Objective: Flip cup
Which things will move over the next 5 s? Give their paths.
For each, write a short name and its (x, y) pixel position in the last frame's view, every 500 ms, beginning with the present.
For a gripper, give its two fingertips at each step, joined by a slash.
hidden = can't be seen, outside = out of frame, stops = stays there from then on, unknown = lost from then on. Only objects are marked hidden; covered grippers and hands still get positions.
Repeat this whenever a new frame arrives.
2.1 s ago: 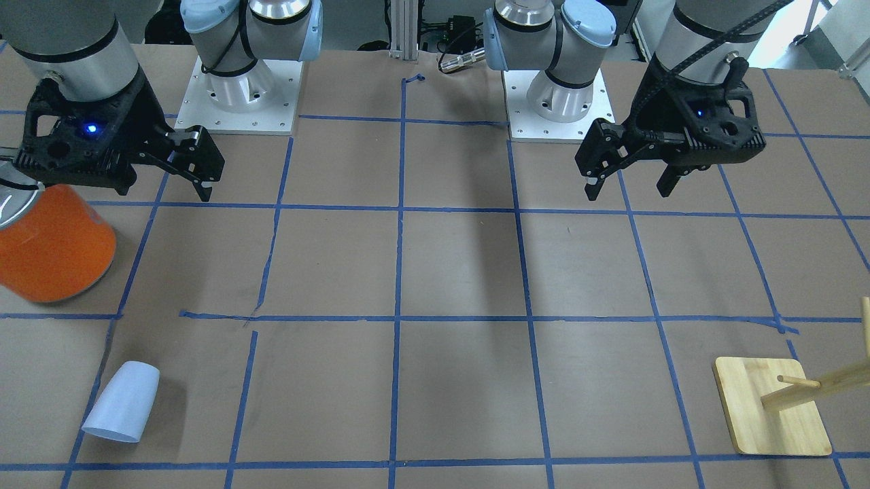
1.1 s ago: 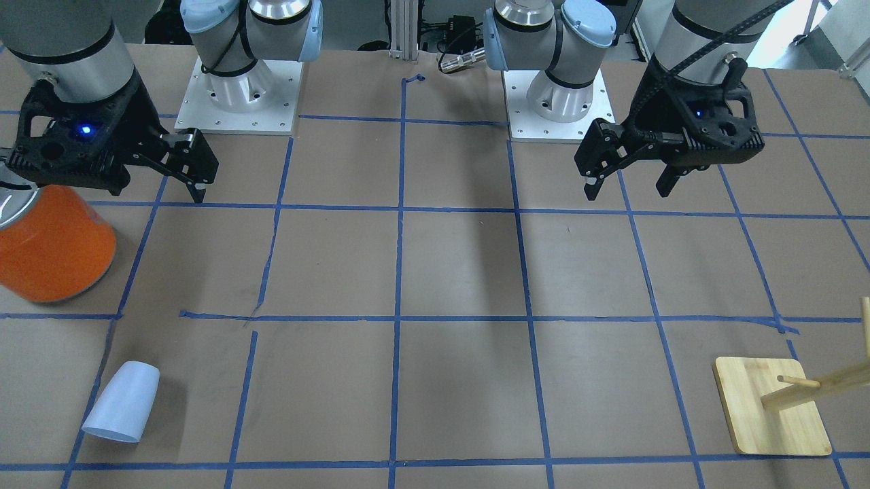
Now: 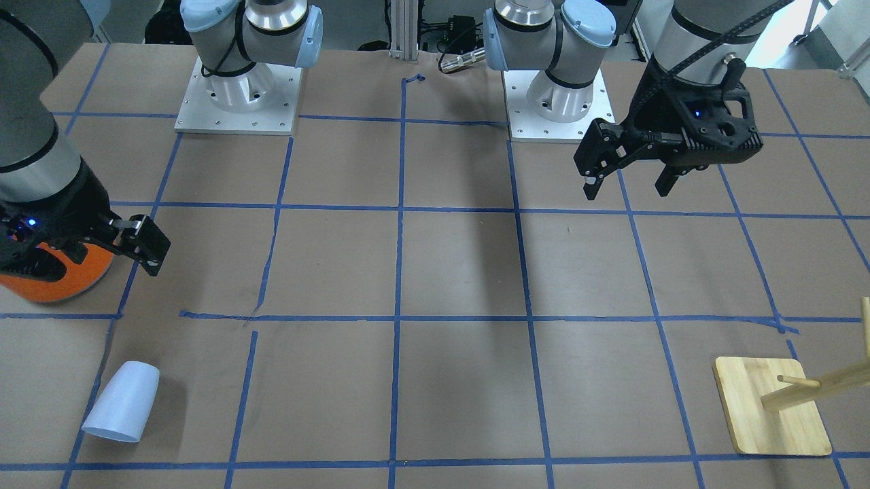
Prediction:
light blue cup: (122, 402) (122, 402) (122, 402) (122, 402) (112, 407) (102, 412) (113, 411) (220, 387) (326, 363) (419, 342) (433, 337)
robot's right gripper: (155, 269)/(86, 258) (128, 336)/(67, 321) (140, 373)/(87, 353) (155, 386)/(105, 367) (156, 392)/(107, 373) (149, 406)/(106, 389) (135, 413)/(89, 400) (275, 381)/(223, 397) (370, 342)/(339, 375) (420, 321)/(412, 358) (437, 313)/(435, 349)

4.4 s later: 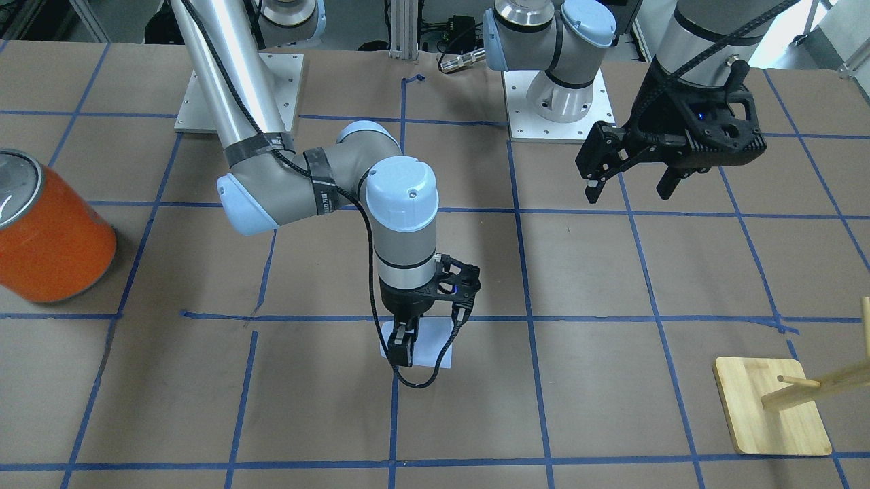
light blue cup: (417, 342) (431, 337) (445, 332) stops
robot's right gripper: (415, 324)/(405, 361) (436, 313)/(433, 349) (442, 313)/(441, 349) (445, 313)/(444, 351) (447, 308)/(443, 352) (411, 302)/(371, 339) (332, 298)/(271, 302) (250, 280)/(185, 270) (210, 265)/(143, 252) (223, 233)/(156, 222) (232, 220)/(167, 211)

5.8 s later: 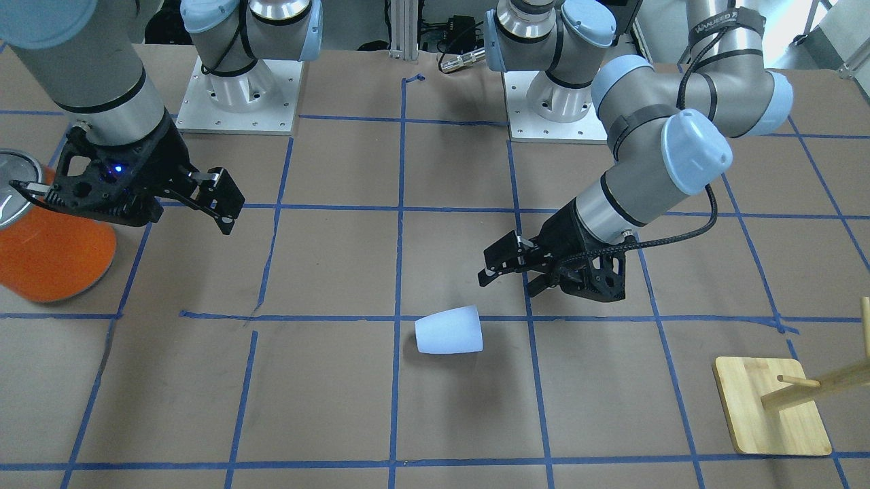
light blue cup: (450, 331) (450, 331) (450, 331) (450, 332) (448, 332) (447, 333) (450, 336) (466, 343) (573, 366) (637, 384) (637, 390)
robot's left gripper: (526, 291)/(482, 281) (488, 310)/(450, 298) (486, 323)/(450, 313) (483, 326)/(449, 318) (479, 326)/(446, 320) (463, 336)/(443, 331) (438, 332)/(436, 331) (467, 344)/(466, 344) (578, 369)/(575, 369) (616, 379)/(613, 378) (613, 387)/(610, 386)

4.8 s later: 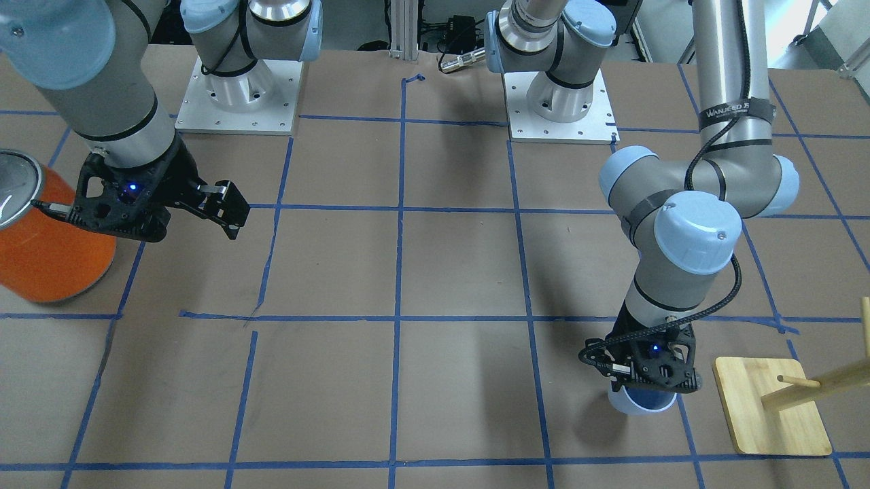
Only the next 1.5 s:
light blue cup: (640, 391) (629, 387) (621, 384) (621, 382)
robot's left gripper: (618, 387)/(615, 387) (613, 384)/(596, 382) (643, 369)/(583, 362) (660, 267)/(592, 265)

